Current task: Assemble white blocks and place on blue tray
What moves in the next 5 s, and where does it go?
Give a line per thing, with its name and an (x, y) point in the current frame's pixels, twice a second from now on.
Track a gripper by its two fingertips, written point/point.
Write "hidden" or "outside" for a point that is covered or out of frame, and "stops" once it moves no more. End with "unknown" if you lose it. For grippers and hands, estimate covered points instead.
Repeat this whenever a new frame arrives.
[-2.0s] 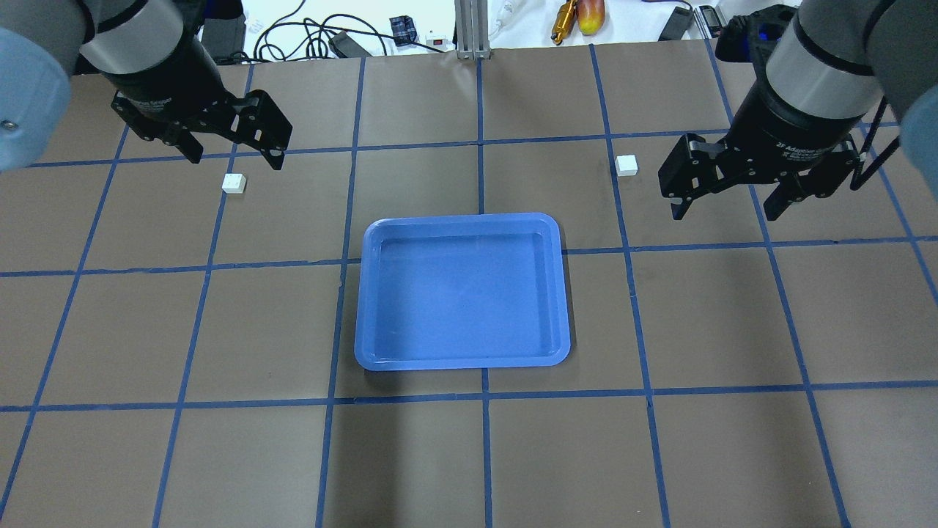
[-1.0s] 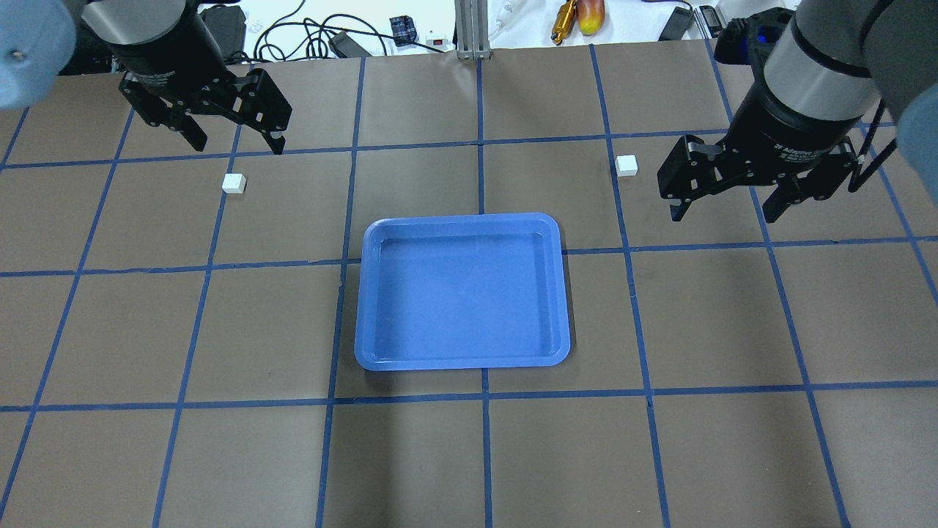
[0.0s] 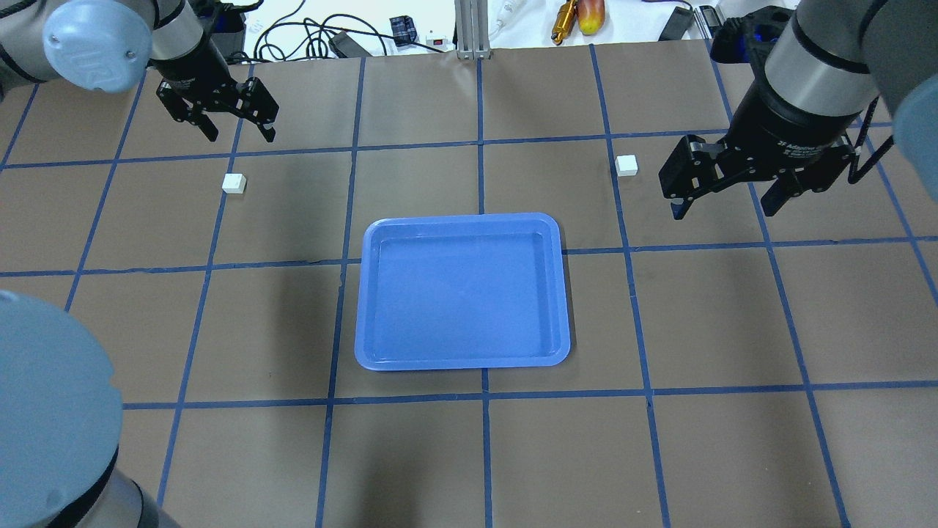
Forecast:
white block: (233, 183) (233, 183) (233, 183) (249, 179) (265, 174) (321, 202) (375, 224) (443, 283) (448, 291) (443, 289) (438, 287)
robot's left gripper: (223, 149)/(270, 152) (215, 170)/(259, 174) (220, 179)/(258, 182) (230, 179)/(247, 181) (250, 173)/(268, 175) (310, 199)/(329, 201) (387, 236)/(408, 237) (439, 284)/(459, 284) (451, 303)/(471, 303) (430, 289)/(449, 287) (429, 288)/(448, 287)
robot's right gripper: (683, 207)/(759, 197) (726, 173)/(792, 158) (766, 158)/(819, 131) (785, 150)/(836, 119) (751, 147)/(793, 115) (717, 163)/(738, 125) (704, 189)/(712, 149) (691, 187)/(692, 146) (666, 184)/(667, 144) (660, 177)/(659, 137) (646, 177)/(640, 138)

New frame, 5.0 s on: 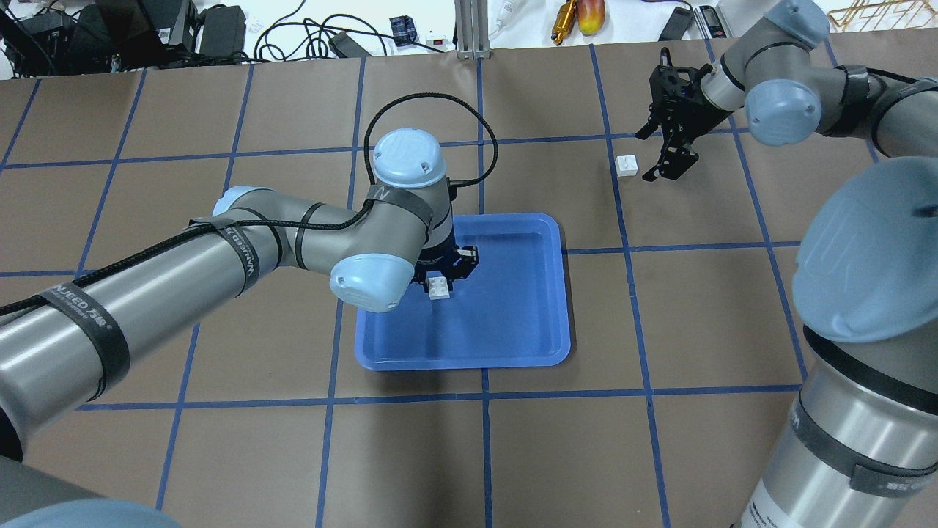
white block: (626, 166) (626, 166) (626, 166) (626, 166) (626, 166) (626, 171) (605, 180) (582, 191) (552, 217) (520, 251) (501, 264)
robot's left gripper: (429, 288)/(448, 287) (430, 286)/(450, 285) (423, 287)/(456, 284) (422, 285)/(458, 282) (393, 266)/(430, 265) (396, 284)/(398, 284) (415, 290)/(416, 290) (418, 291)/(418, 291) stops
robot's right gripper: (646, 177)/(640, 138) (640, 183)/(634, 145) (635, 185)/(629, 151) (632, 185)/(627, 154) (633, 185)/(628, 155) (630, 181)/(627, 166) (630, 174)/(628, 160) (590, 187)/(589, 173) (558, 236)/(559, 219) (520, 263)/(521, 244) (500, 275)/(500, 257)

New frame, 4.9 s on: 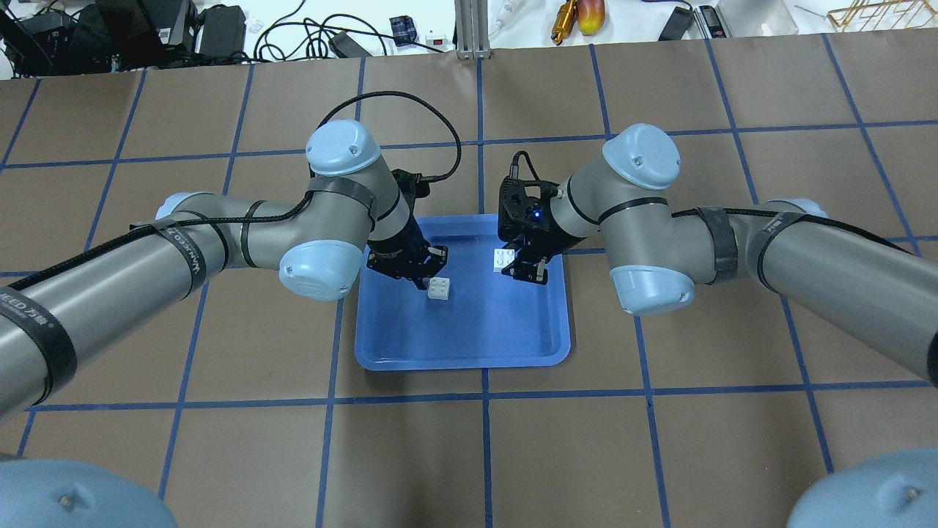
white block: (504, 261) (491, 273) (476, 280) (471, 287) (469, 287) stops
robot's right gripper: (504, 272)/(505, 254) (493, 284)/(493, 265) (478, 290)/(479, 272) (472, 297)/(473, 279) (470, 298)/(471, 280) (469, 298)/(470, 280) (468, 297)/(469, 279) (467, 296)/(469, 278) (466, 299)/(468, 281) (459, 303)/(464, 276) (459, 295)/(475, 251)

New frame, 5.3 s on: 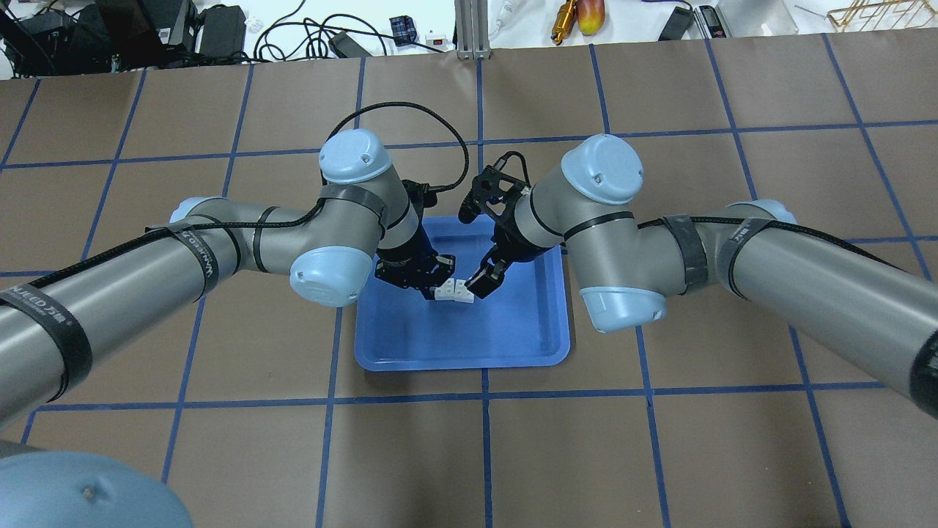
robot's left gripper: (431, 296)/(431, 296) (442, 300)/(442, 300) (442, 296)/(443, 296) (439, 290)/(439, 290) (440, 289)/(440, 289) (440, 288)/(440, 288) (440, 288)/(441, 288) (441, 288)/(442, 288) (444, 289)/(444, 289) (444, 285)/(444, 285) (414, 254)/(414, 254)
robot's right gripper: (471, 284)/(496, 243) (512, 259)/(555, 234) (565, 228)/(619, 218) (626, 207)/(692, 209) (670, 211)/(746, 222) (677, 204)/(756, 217) (681, 192)/(762, 205) (689, 183)/(774, 198) (690, 176)/(776, 194) (681, 177)/(767, 198) (675, 173)/(759, 193)

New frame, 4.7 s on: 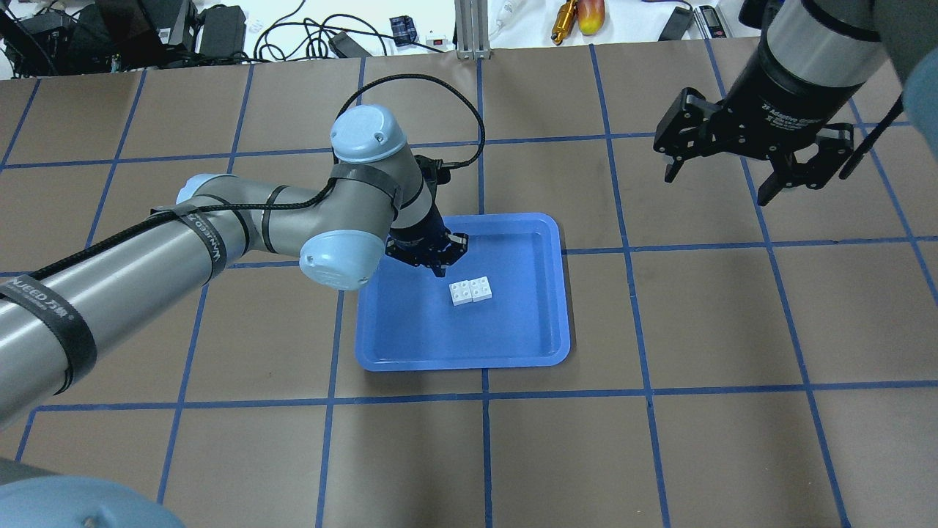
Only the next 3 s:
robot's left gripper: (440, 273)/(440, 273) (381, 243)/(381, 243) (305, 216)/(305, 216) (261, 201)/(263, 202) (221, 185)/(263, 188) (211, 181)/(276, 184) (207, 164)/(274, 166)

